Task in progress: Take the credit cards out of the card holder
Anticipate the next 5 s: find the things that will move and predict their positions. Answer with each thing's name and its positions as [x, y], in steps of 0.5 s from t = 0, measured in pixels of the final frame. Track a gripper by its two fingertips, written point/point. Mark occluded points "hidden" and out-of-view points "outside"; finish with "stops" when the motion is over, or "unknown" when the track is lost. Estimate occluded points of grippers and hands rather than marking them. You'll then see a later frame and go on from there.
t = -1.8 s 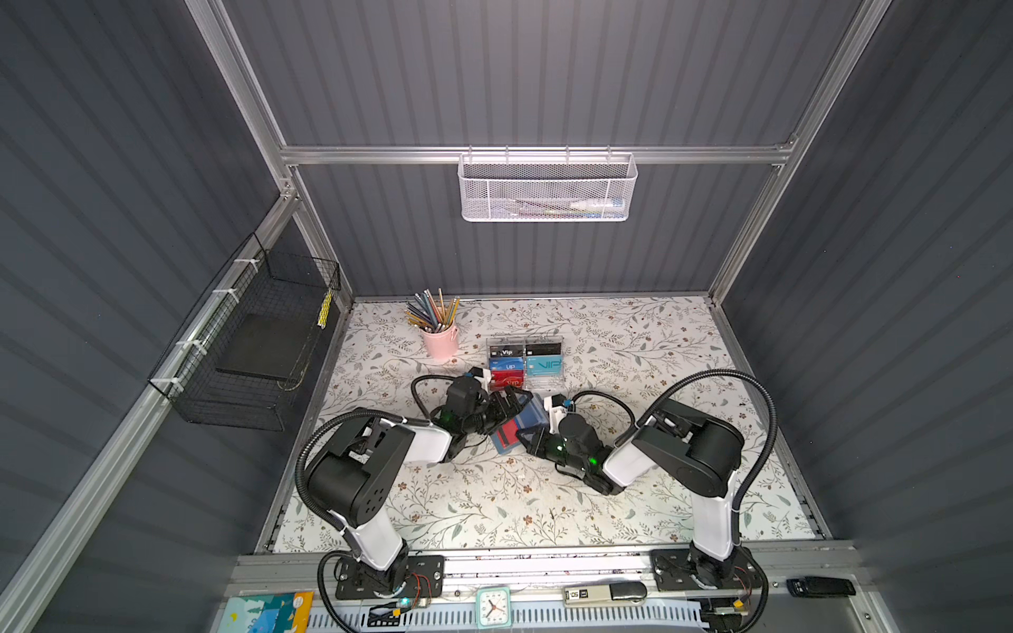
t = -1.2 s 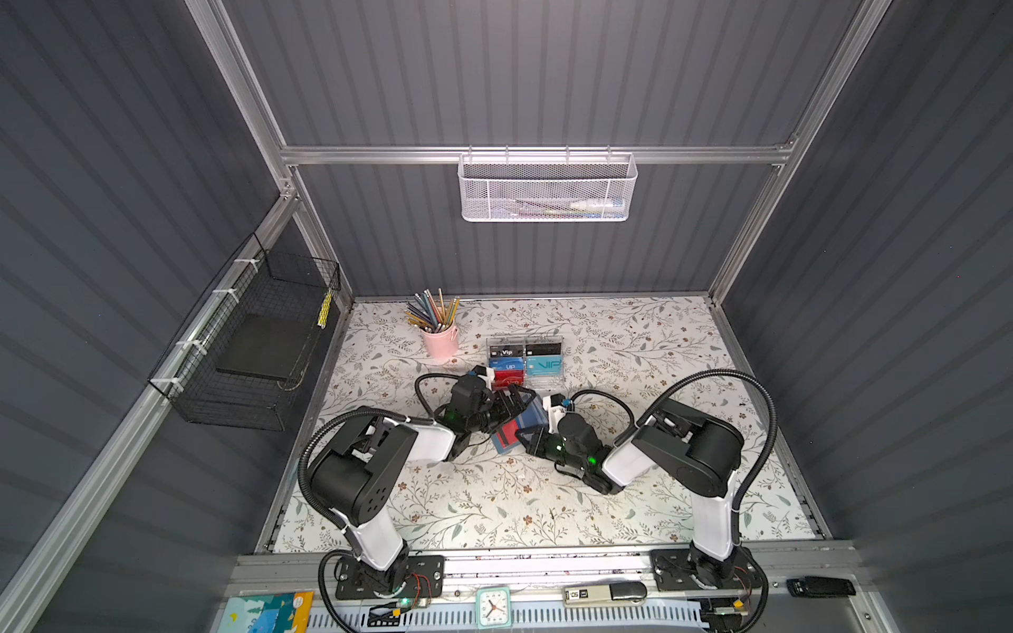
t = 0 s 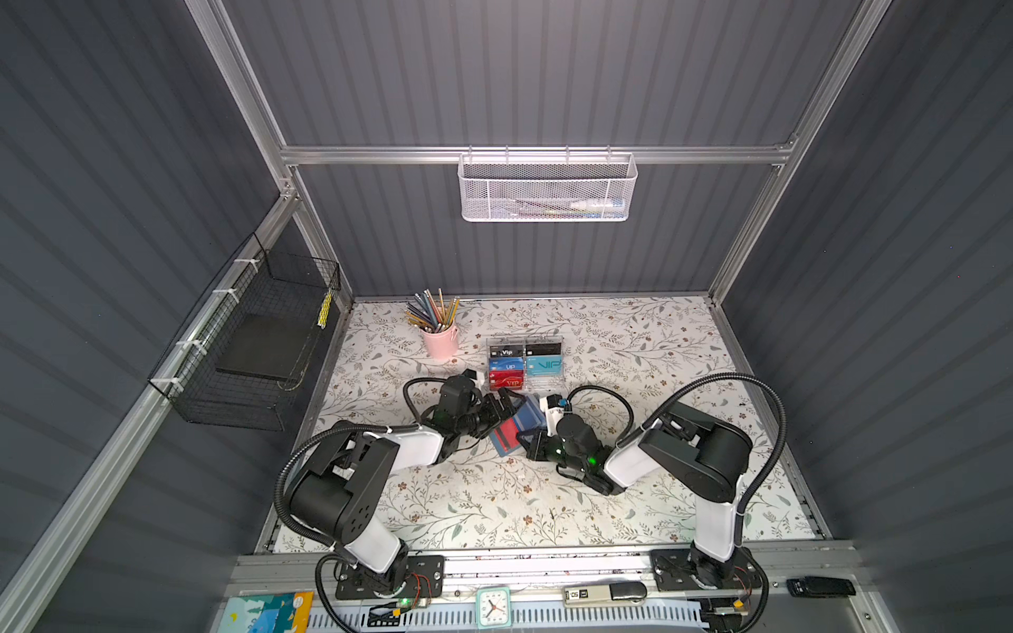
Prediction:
robot's left gripper: [503, 417]/[525, 399] [510, 413]/[529, 394] [520, 406]/[538, 386] [526, 403]/[542, 383] [528, 403]/[544, 384] [527, 403]/[544, 384] [527, 402]/[543, 384] [526, 402]/[543, 384] [526, 403]/[543, 384] [525, 401]/[542, 383] [514, 395]/[533, 376]

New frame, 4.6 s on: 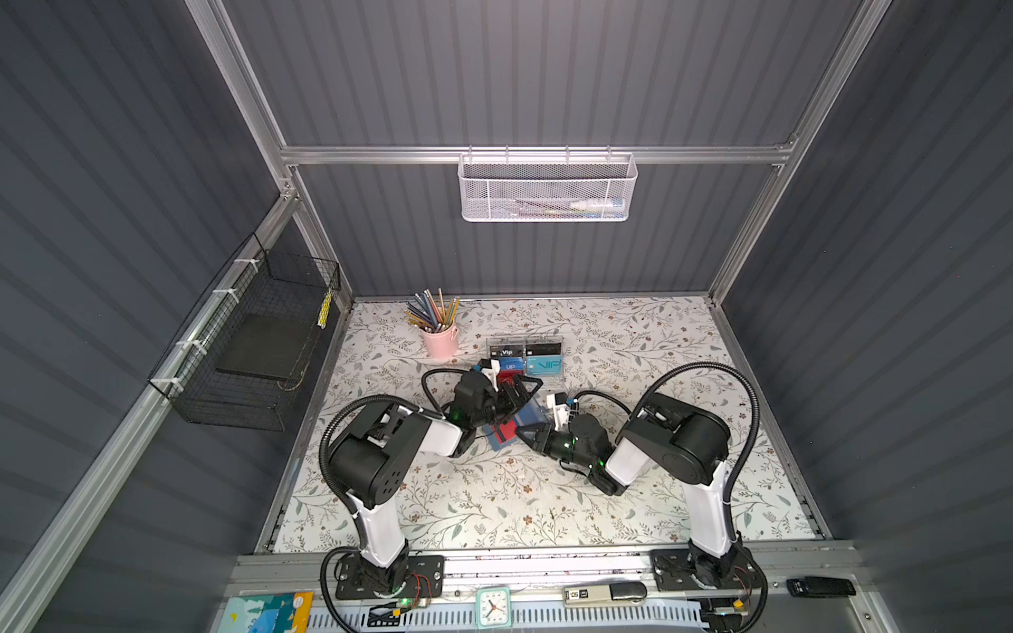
robot's left gripper: [525, 401]/[542, 383] [511, 394]/[530, 374] [503, 400]/[523, 380] [498, 419]/[518, 400] stops

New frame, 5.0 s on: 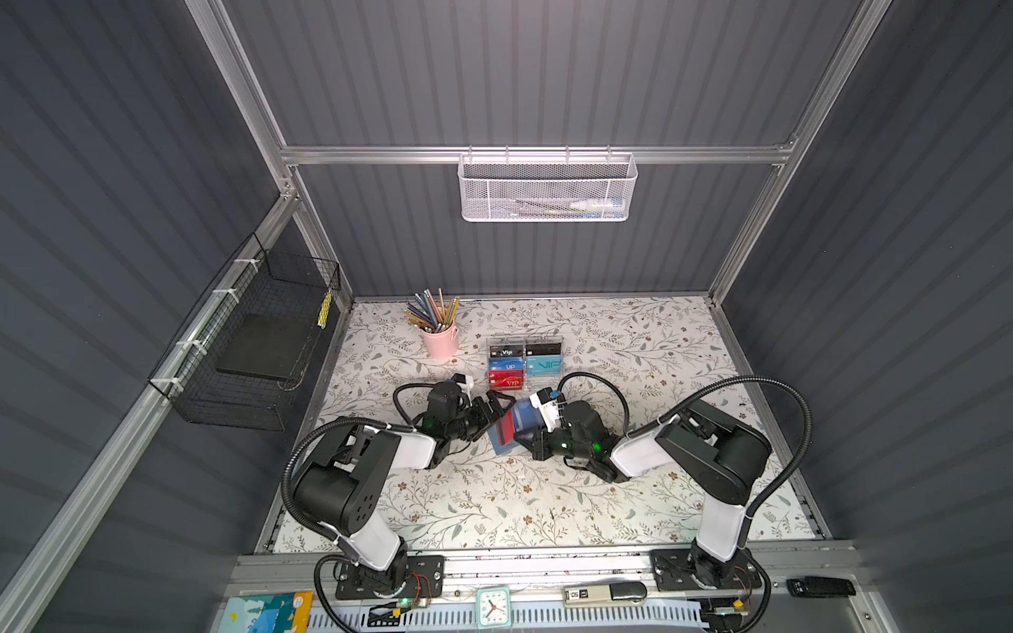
red credit card: [506, 427] [508, 426] [515, 421] [524, 416] [529, 415] [531, 420] stops
robot's right gripper: [514, 437]/[515, 437] [510, 434]/[511, 434] [523, 427]/[524, 427] [536, 421]/[537, 421] [544, 411]/[545, 411] [547, 409]/[548, 409] [552, 406]/[555, 407] [553, 420]/[557, 422] [550, 419]/[554, 422] [544, 420]/[549, 422] [542, 422]/[546, 423]

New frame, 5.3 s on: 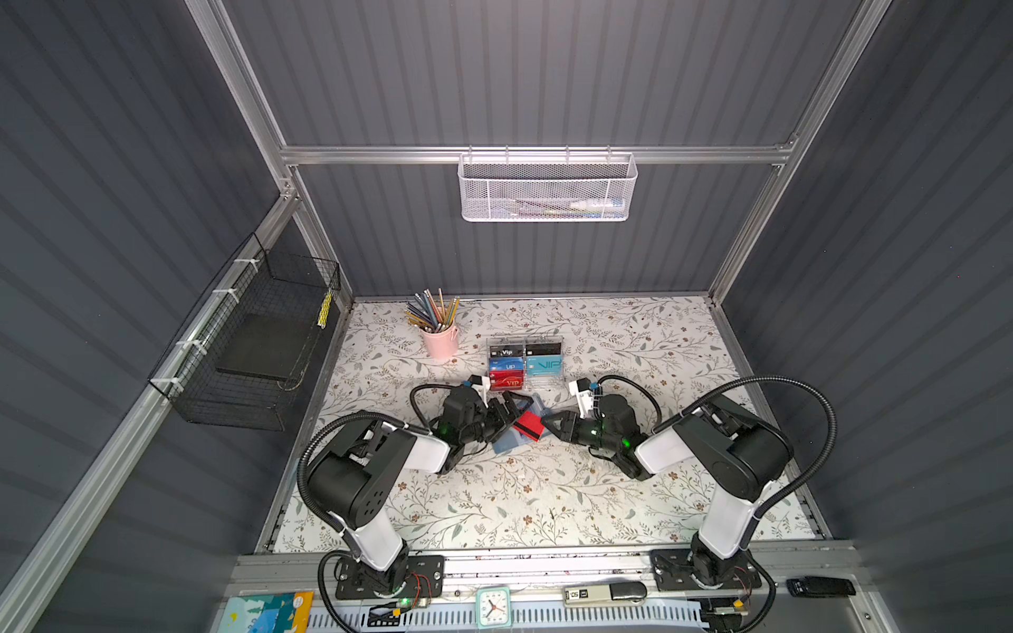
red credit card: [529, 426] [529, 426] [532, 421] [536, 412] [535, 409] [535, 407] [536, 407] [516, 384] hidden hidden hidden
robot's left gripper: [514, 419]/[532, 401] [515, 420]/[532, 401] [515, 413]/[534, 394] [514, 408]/[533, 390] [520, 405]/[534, 391] [523, 405]/[529, 398] [526, 401]/[526, 400] [507, 380]/[508, 380] [483, 377]/[483, 376] [495, 377]/[495, 376] [518, 369]/[518, 369]
robot's right gripper: [540, 421]/[544, 422] [540, 423]/[542, 423] [543, 418]/[544, 418] [549, 410]/[550, 410] [547, 405]/[548, 405] [548, 407]/[549, 408] [547, 405]/[549, 407] [557, 391]/[571, 396] [558, 400]/[587, 397] [554, 406]/[586, 399] [562, 395]/[595, 392]

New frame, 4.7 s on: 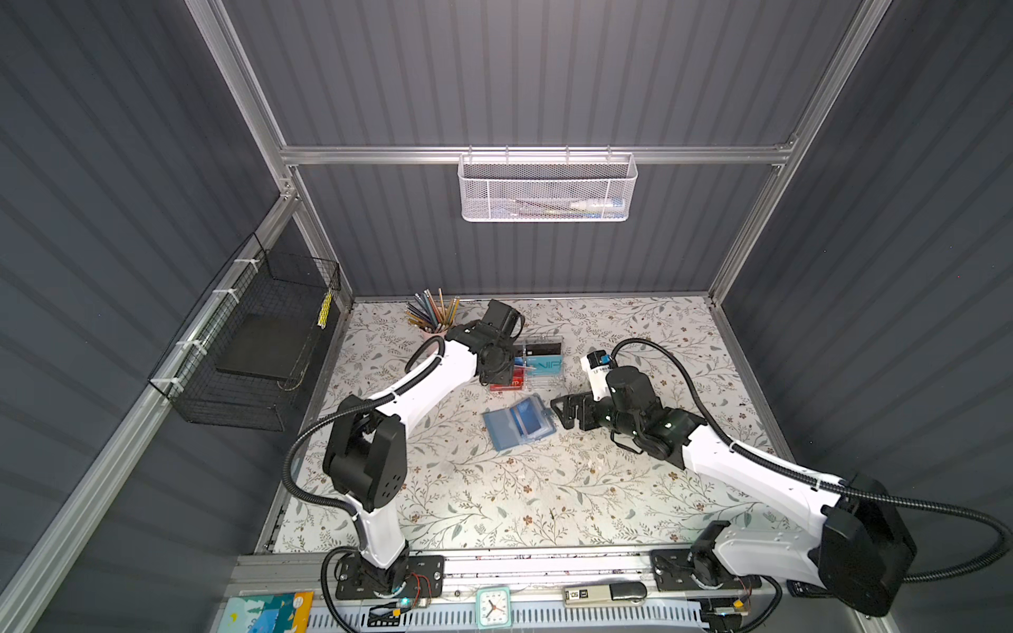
robot's left gripper: [507, 366]/[507, 365] [530, 369]/[530, 368] [546, 367]/[546, 366] [542, 375]/[542, 374] [541, 375]/[541, 374] [541, 376]/[541, 376] [538, 379]/[538, 378] [537, 380]/[537, 379] [536, 383]/[536, 377] [532, 380]/[532, 367] [526, 369]/[528, 341]
robot's right gripper: [552, 403]/[585, 396] [569, 391]/[603, 391] [579, 392]/[612, 395] stops

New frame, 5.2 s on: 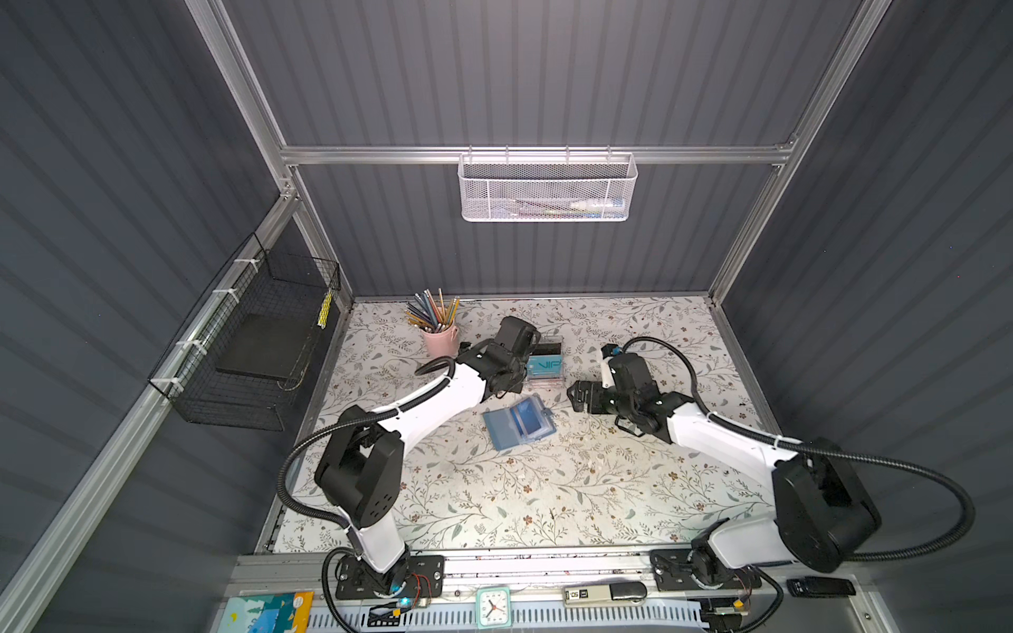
robot's left gripper: [515, 373]/[523, 335] [486, 386]/[516, 363] [490, 415]/[524, 406] [493, 423]/[525, 419] [497, 426]/[528, 425] [499, 426]/[530, 426] [511, 424]/[537, 419] [511, 425]/[534, 417] stops
robot's right gripper: [568, 392]/[602, 393] [549, 387]/[584, 377] [551, 395]/[586, 384] [545, 376]/[579, 367] [547, 375]/[580, 366] [548, 382]/[583, 376] [536, 415]/[569, 407] [537, 420]/[570, 413] stops

